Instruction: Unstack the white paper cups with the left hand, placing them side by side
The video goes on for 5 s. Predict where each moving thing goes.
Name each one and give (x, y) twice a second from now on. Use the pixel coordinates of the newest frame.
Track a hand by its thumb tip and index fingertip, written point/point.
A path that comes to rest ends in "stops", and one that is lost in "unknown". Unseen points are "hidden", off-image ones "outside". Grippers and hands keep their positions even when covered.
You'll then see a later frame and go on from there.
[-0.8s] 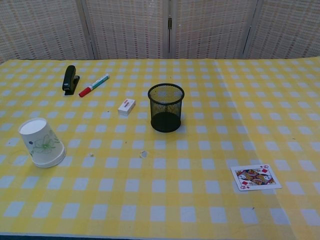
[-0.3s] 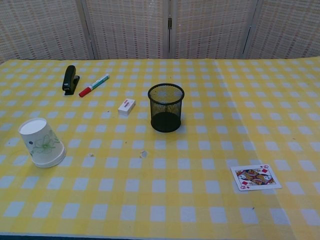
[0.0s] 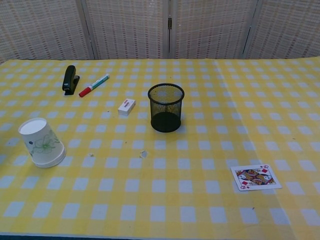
paper cup with green flower: (42, 142) (42, 142) (42, 142) (42, 142) (43, 141) (42, 138) (35, 121) (23, 99) (6, 99) (10, 120) (13, 134)
left robot hand: outside outside (20, 142)/(51, 115) (27, 139)/(53, 119) (28, 137)/(52, 120) (27, 133)/(50, 118) (21, 116)/(33, 98) (7, 95)/(10, 75) (0, 97)/(0, 75) (0, 118)/(1, 98) (1, 132)/(4, 112)

